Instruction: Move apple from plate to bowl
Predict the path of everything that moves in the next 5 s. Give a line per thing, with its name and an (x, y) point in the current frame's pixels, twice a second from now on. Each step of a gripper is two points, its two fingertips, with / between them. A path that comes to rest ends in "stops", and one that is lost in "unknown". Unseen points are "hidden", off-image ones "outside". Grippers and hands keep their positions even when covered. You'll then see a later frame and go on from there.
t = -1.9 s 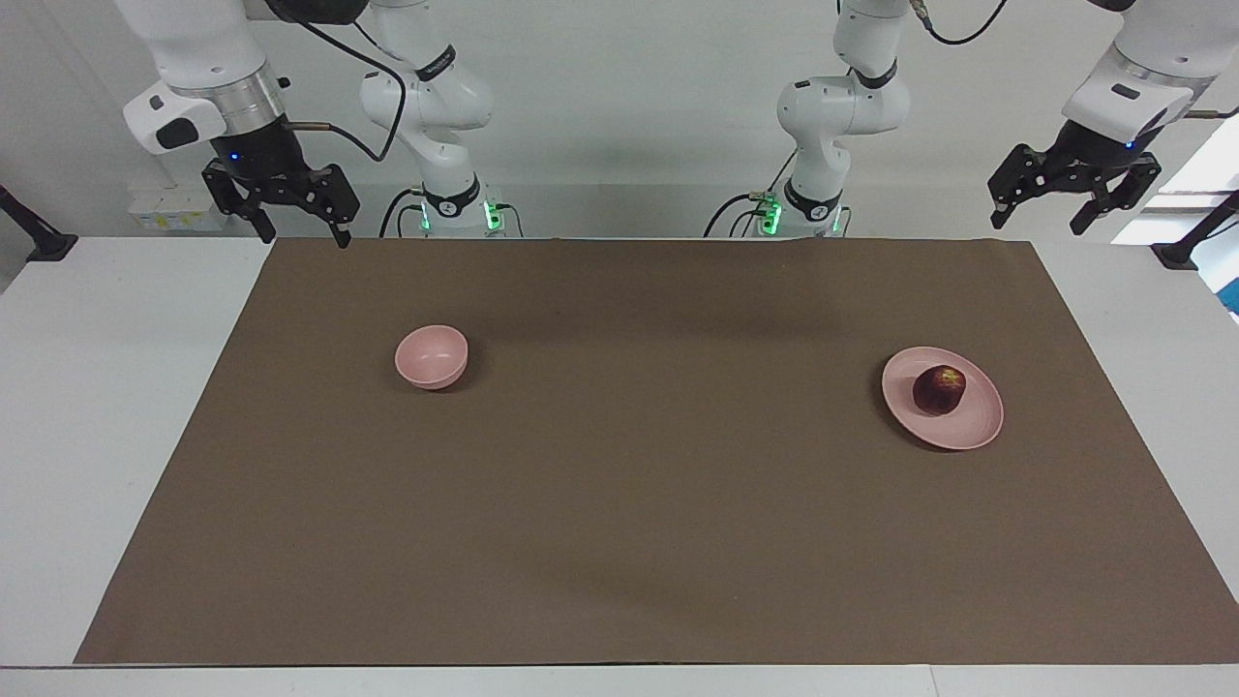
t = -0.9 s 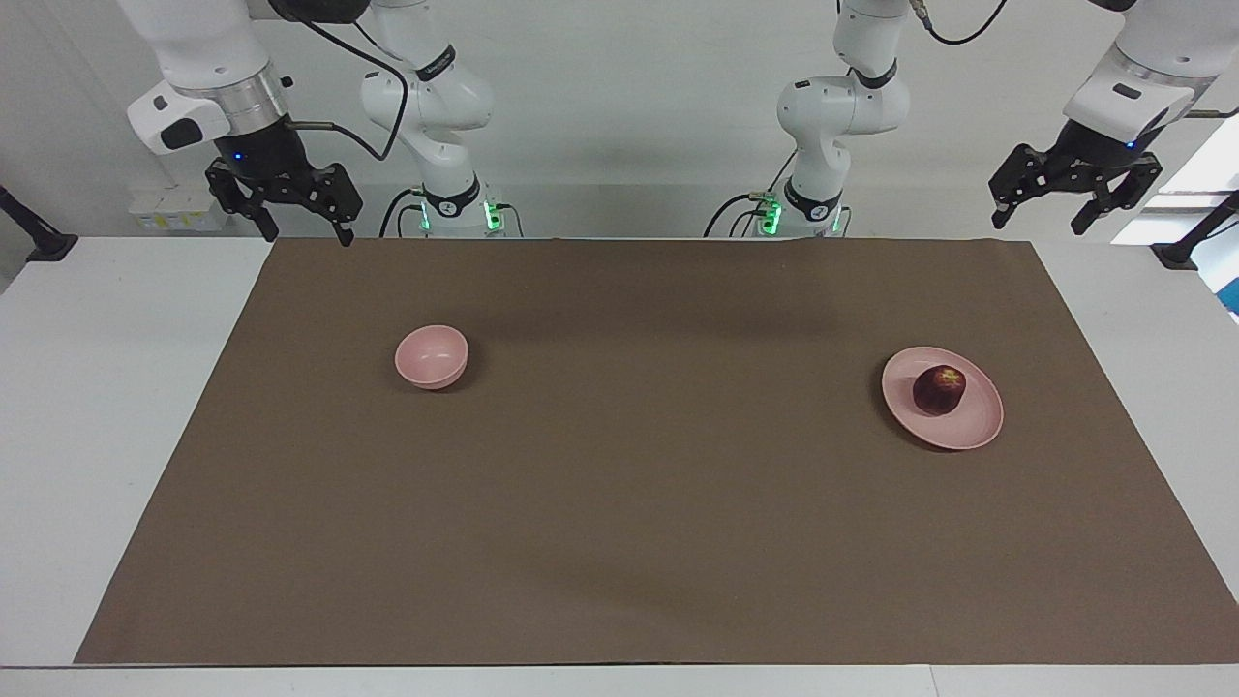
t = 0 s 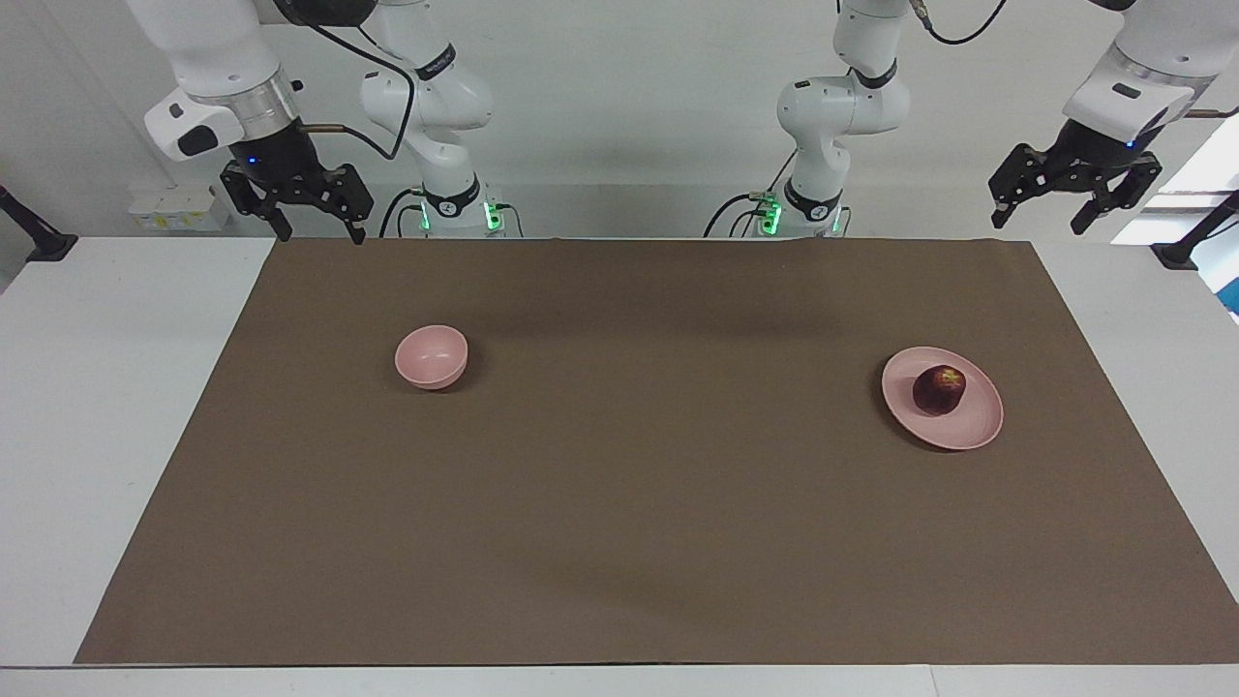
dark red apple: (939, 389) (939, 389) (939, 389) (939, 389) (939, 389) (940, 392) (931, 382) (876, 367) (788, 353) (738, 343) (714, 337)
robot's left gripper: (1000, 223)/(1074, 228) (1001, 231)/(1076, 236) (986, 309)/(1056, 313) (960, 360)/(1019, 367) (923, 385)/(974, 391) (929, 394)/(967, 399) (929, 383)/(968, 389) (836, 356)/(870, 366) (743, 342)/(776, 353) (692, 327)/(725, 338) (689, 327)/(722, 338)
robot's right gripper: (297, 238)/(364, 241) (356, 262)/(414, 269) (436, 300)/(482, 318) (511, 328)/(547, 356) (551, 340)/(585, 370) (577, 343)/(614, 371) (614, 335)/(643, 367) (657, 332)/(679, 366) (686, 324)/(705, 359) stops

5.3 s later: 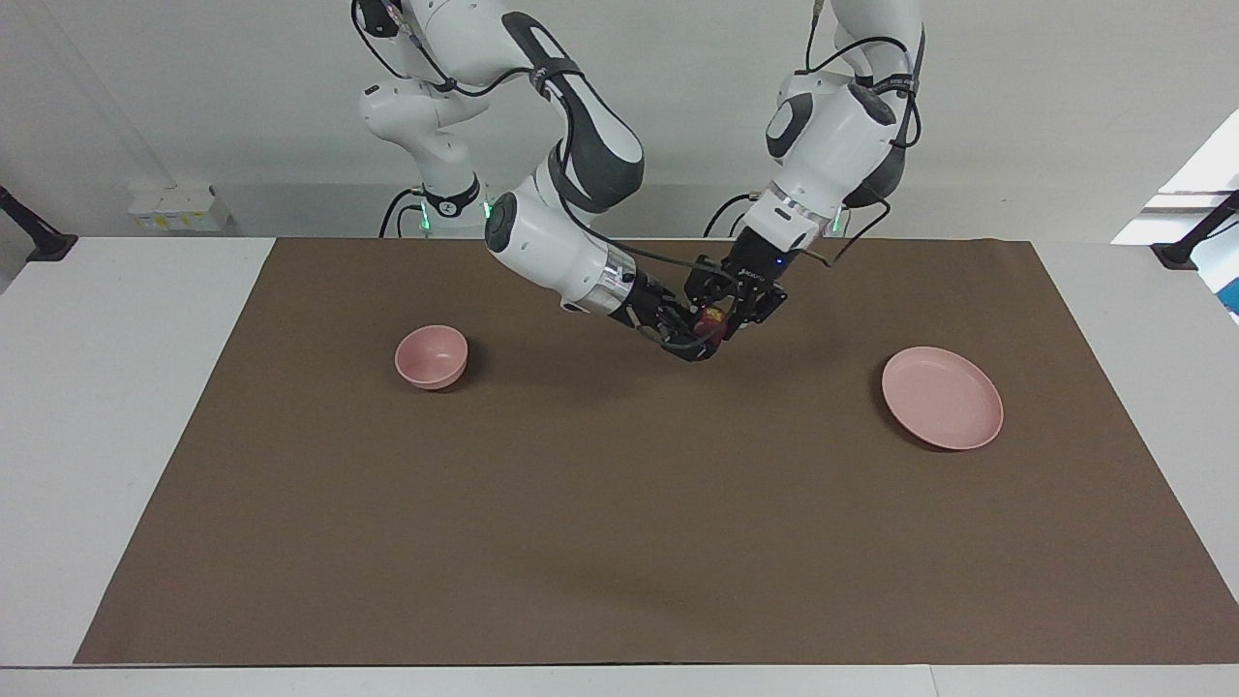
dark red apple: (701, 333) (696, 335) (646, 354) (562, 363) (476, 369) (429, 355) (421, 344) (430, 353) stops
robot's left gripper: (688, 325)/(723, 336) (714, 282)/(764, 299) (839, 290)/(902, 303) (939, 249)/(1015, 257) (963, 241)/(1039, 248) (971, 249)/(1046, 255) (970, 248)/(1043, 254) (965, 239)/(1035, 243) (975, 238)/(1044, 241) stops
robot's right gripper: (694, 325)/(709, 353) (694, 327)/(708, 354) (644, 352)/(664, 375) (553, 363)/(586, 373) (457, 374)/(499, 378) (403, 362)/(444, 362) (405, 352)/(443, 353) (404, 356)/(454, 357) (358, 327)/(415, 331) (299, 265)/(363, 271) (278, 217)/(346, 223)

